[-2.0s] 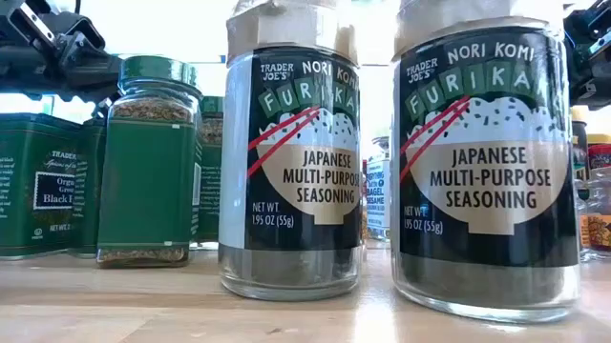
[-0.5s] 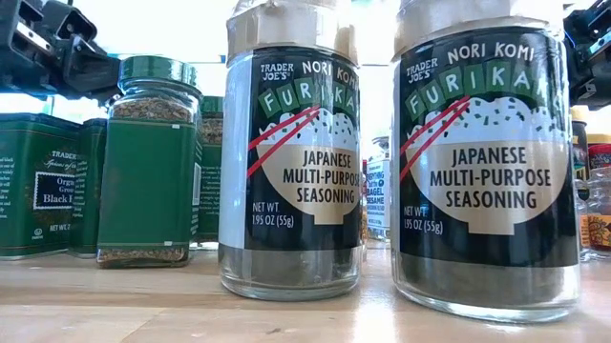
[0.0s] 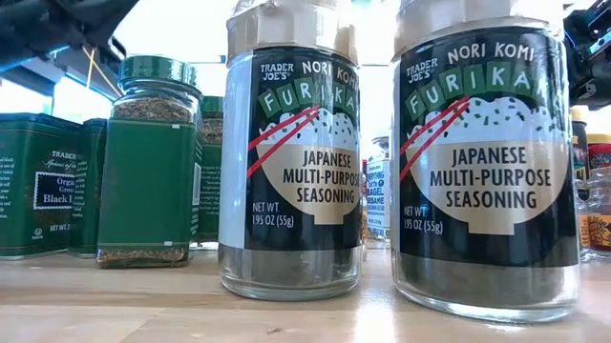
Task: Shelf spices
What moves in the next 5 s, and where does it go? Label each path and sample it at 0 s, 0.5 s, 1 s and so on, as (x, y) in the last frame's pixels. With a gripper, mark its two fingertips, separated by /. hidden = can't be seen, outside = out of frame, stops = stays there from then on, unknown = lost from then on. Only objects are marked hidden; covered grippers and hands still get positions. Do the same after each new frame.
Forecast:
robot's left gripper: outside (191, 41)/(191, 38) (164, 106)/(164, 78) (167, 93)/(152, 67) (137, 82)/(89, 62) (180, 121)/(113, 111) (181, 148)/(107, 142) (176, 144)/(119, 141) (176, 144)/(115, 142) (174, 151)/(128, 149) (248, 73)/(231, 64)

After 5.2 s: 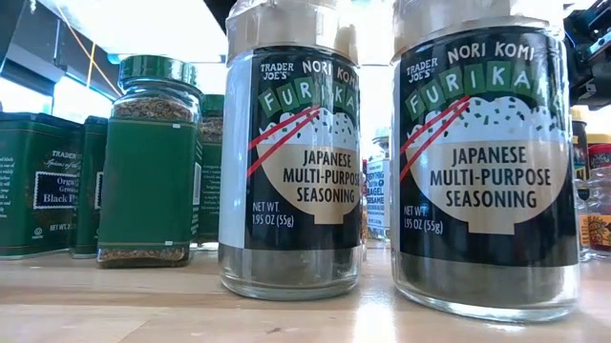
robot's left gripper: (257, 74)/(248, 65) (259, 125)/(256, 123) (244, 159)/(239, 160) (239, 161)/(234, 163) (240, 161)/(235, 163) (241, 161)/(234, 164) (246, 147)/(240, 150) (252, 128)/(249, 132) (262, 66)/(267, 64) (203, 42)/(214, 30) (212, 79)/(235, 65)

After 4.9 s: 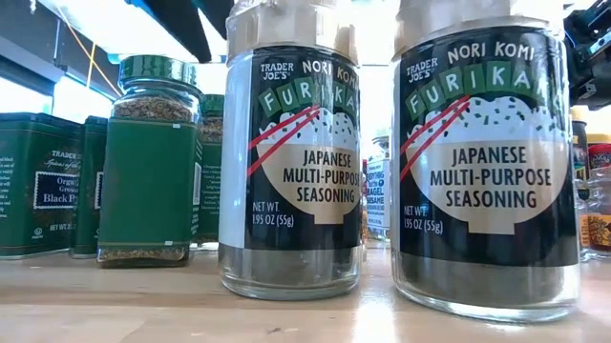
robot's left gripper: (213, 68)/(237, 50) (230, 108)/(245, 93) (228, 124)/(238, 109) (233, 128)/(232, 133) (212, 94)/(216, 89) (175, 115)/(207, 107) (175, 132)/(214, 127) (180, 136)/(212, 132) (188, 128)/(210, 123) (100, 101)/(117, 103) (66, 108)/(54, 118)

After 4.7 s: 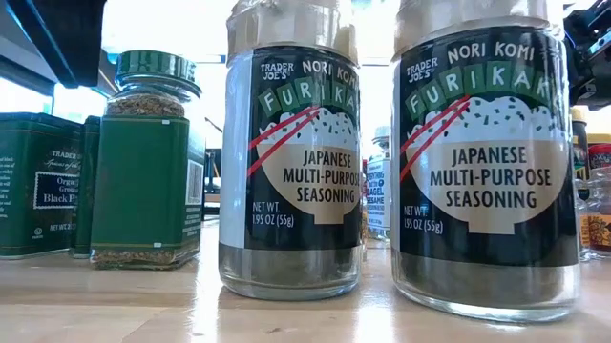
robot's left gripper: (78, 90)/(92, 89) (77, 125)/(51, 133) (91, 180)/(40, 190) (77, 221)/(45, 231) (107, 153)/(92, 145) outside outside outside outside outside outside
robot's right gripper: (484, 95)/(475, 104) (484, 95)/(475, 104) (484, 95)/(475, 104) (484, 95)/(475, 104) (484, 95)/(475, 104) (483, 95)/(475, 102) (484, 49)/(475, 65) outside outside outside outside

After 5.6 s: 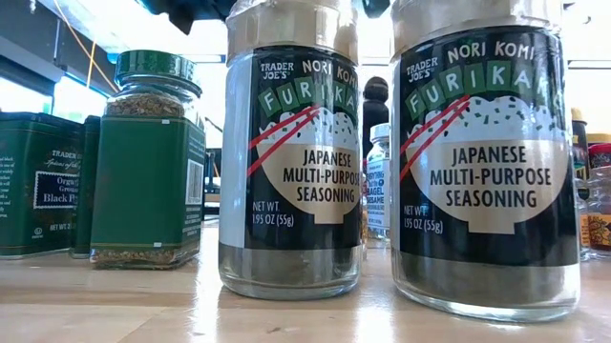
robot's left gripper: (330, 11)/outside (285, 45)/(280, 17) (308, 39)/(298, 4) (304, 57)/(303, 34) (237, 29)/(250, 23) (225, 36)/(238, 28) (225, 35)/(238, 27) (228, 35)/(243, 23) (280, 41)/(297, 30) (304, 86)/(318, 85) (284, 120)/(301, 121)
robot's right gripper: outside (294, 3)/(292, 24) (311, 1)/(305, 24) (338, 39)/(334, 57) (292, 117)/(302, 125) (266, 155)/(278, 161) (256, 152)/(274, 162) (308, 84)/(317, 90) outside/(401, 14) (455, 56)/(451, 77) (449, 76)/(447, 95)

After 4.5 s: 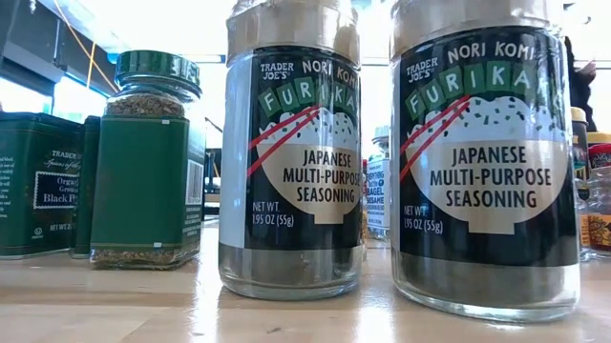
robot's left gripper: (304, 86)/(318, 85) (284, 120)/(301, 121) (279, 140)/(294, 144) (272, 144)/(281, 148) (251, 143)/(255, 150) (238, 144)/(240, 153) (235, 143)/(235, 152) (236, 141)/(237, 151) (239, 126)/(240, 136) (237, 139)/(236, 141) (242, 145)/(242, 145)
robot's right gripper: (455, 56)/(451, 77) (449, 76)/(447, 95) stops

